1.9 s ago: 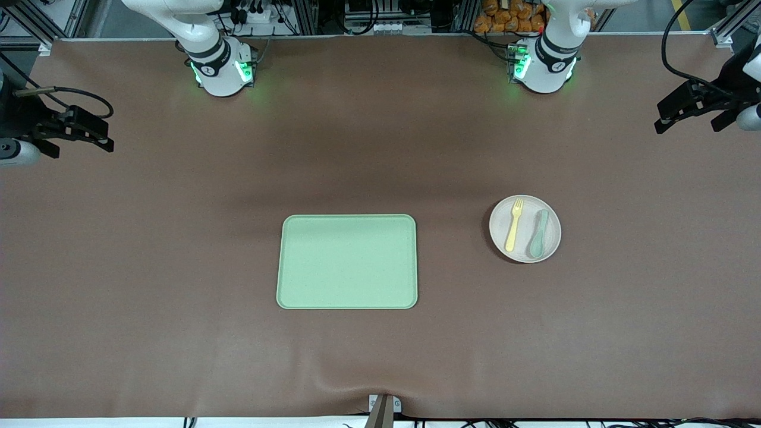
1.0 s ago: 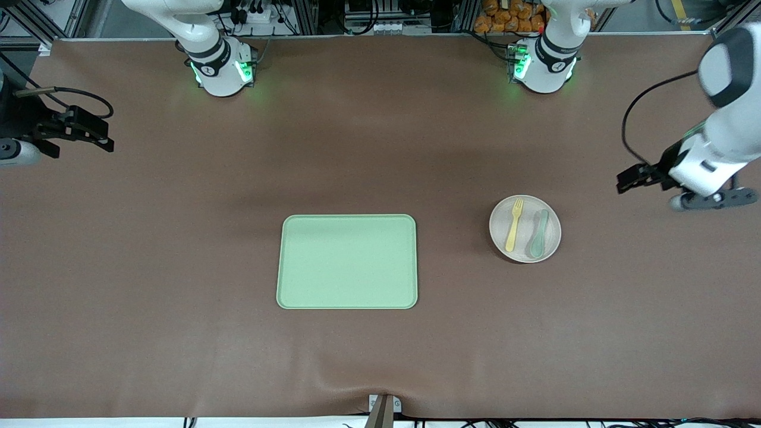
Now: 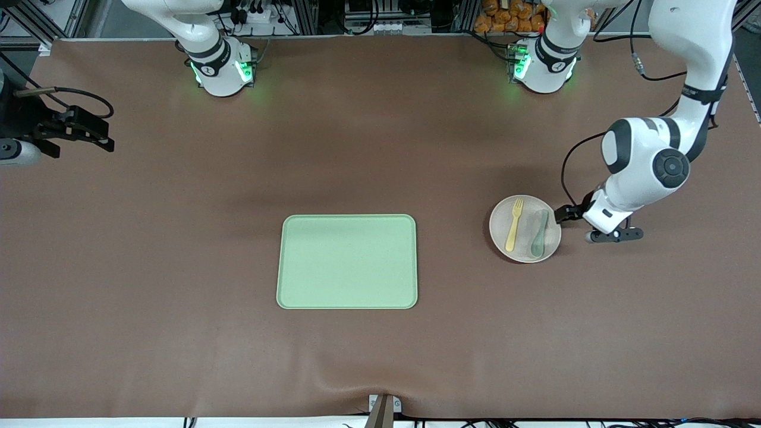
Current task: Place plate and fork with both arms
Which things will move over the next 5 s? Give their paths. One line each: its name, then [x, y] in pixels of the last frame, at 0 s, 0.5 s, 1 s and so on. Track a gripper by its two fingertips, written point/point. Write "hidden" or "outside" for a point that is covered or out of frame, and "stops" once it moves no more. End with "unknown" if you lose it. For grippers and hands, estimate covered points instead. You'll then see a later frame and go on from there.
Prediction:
round beige plate: [526, 228] [526, 228] [526, 228] [527, 229] [517, 237] [495, 250] [435, 252] [380, 260] stops
yellow fork: [514, 225] [514, 225] [514, 225] [516, 225] [507, 231] [486, 246] [428, 248] [374, 255] stops
pale green spoon: [539, 233] [539, 233] [539, 234] [541, 235] [533, 241] [512, 252] [454, 255] [397, 261] stops
robot's left gripper: [557, 222]/[585, 220] [550, 225]/[570, 223] [556, 225]/[571, 223] [553, 228]/[562, 226] [552, 232]/[555, 231] [526, 241]/[528, 241] [472, 245]/[473, 244] [408, 251]/[409, 251] [403, 252]/[405, 252] [404, 250]/[407, 250] [411, 257]/[435, 253]
robot's right gripper: [61, 153]/[111, 147] [61, 152]/[111, 147] [61, 152]/[111, 147] [60, 152]/[110, 147] [59, 152]/[110, 147] [59, 152]/[109, 147] [59, 152]/[109, 147] [59, 152]/[109, 147] [61, 152]/[110, 147] [62, 154]/[111, 148] [72, 165]/[119, 159]

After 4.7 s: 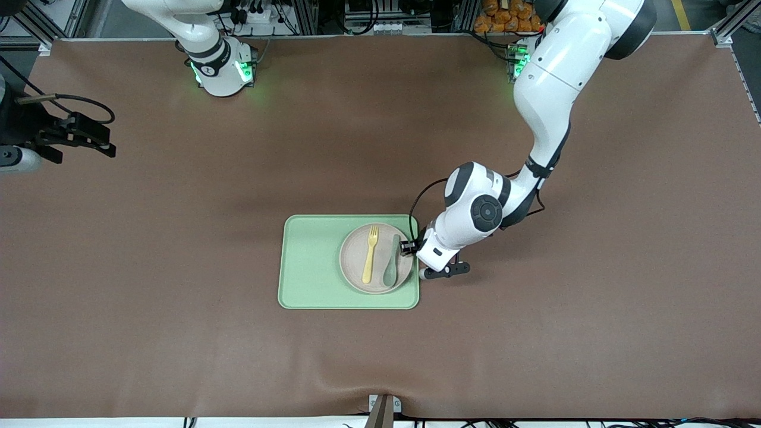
robot's left gripper: [402, 252]/[414, 251] [447, 254]/[481, 248] [558, 202]/[600, 191] [641, 163]/[688, 152] [646, 163]/[695, 155] [645, 172]/[692, 165] [637, 174]/[682, 168] [630, 174]/[675, 168] stops
robot's right gripper: [63, 158]/[113, 152] [90, 168]/[136, 160] [140, 194]/[184, 186] [224, 218]/[266, 214] [308, 232]/[347, 229] [332, 256]/[367, 255] [351, 257]/[373, 256] [353, 255]/[373, 254] [357, 255]/[374, 255] stops

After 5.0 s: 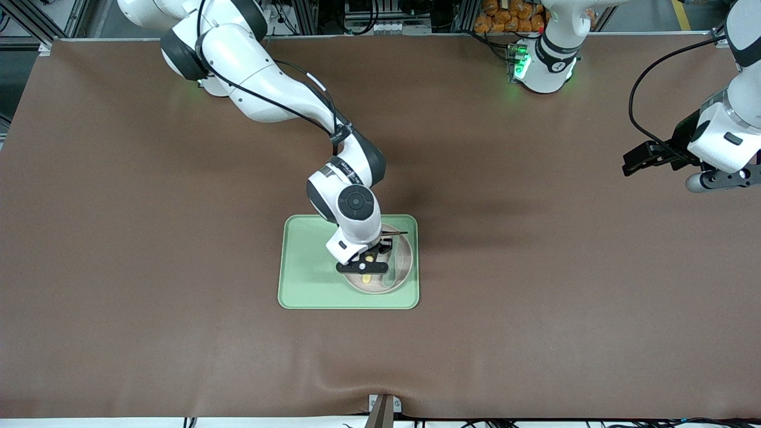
yellow fork: [370, 254] [358, 257] [346, 260] [334, 263] [319, 266] [314, 263] stops
robot's left gripper: [626, 172]/[670, 167] [626, 172]/[670, 167] [624, 172]/[668, 166] [622, 171]/[666, 166] [625, 166]/[670, 161] [620, 165]/[665, 160] [630, 156]/[678, 152] [641, 152]/[690, 149] [644, 148]/[695, 146] [638, 141]/[688, 139] [639, 134]/[689, 131]
robot's right gripper: [361, 254]/[373, 255] [365, 255]/[370, 255] [361, 262]/[366, 262] [327, 274]/[333, 275] [316, 268]/[321, 268] [311, 262]/[315, 262] [301, 262]/[324, 262] [285, 265]/[318, 266] [233, 280]/[267, 284] [180, 212]/[223, 214] [132, 145]/[183, 145]

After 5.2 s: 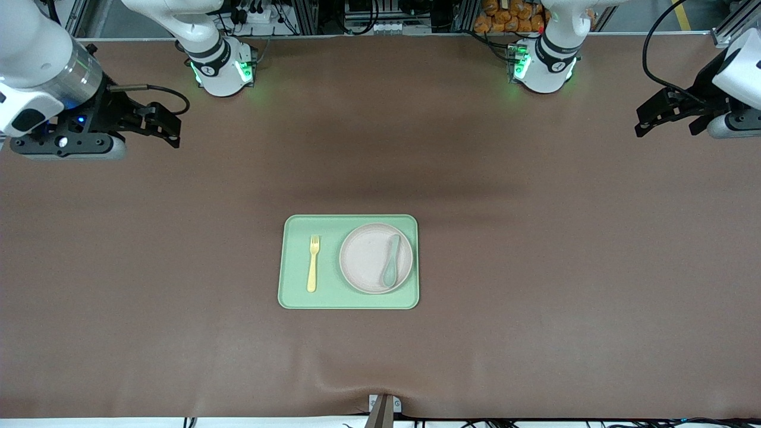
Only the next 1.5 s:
robot's right gripper: [125, 145]/[176, 144] [80, 163]/[128, 160] [83, 153]/[131, 150] [82, 156]/[130, 153]

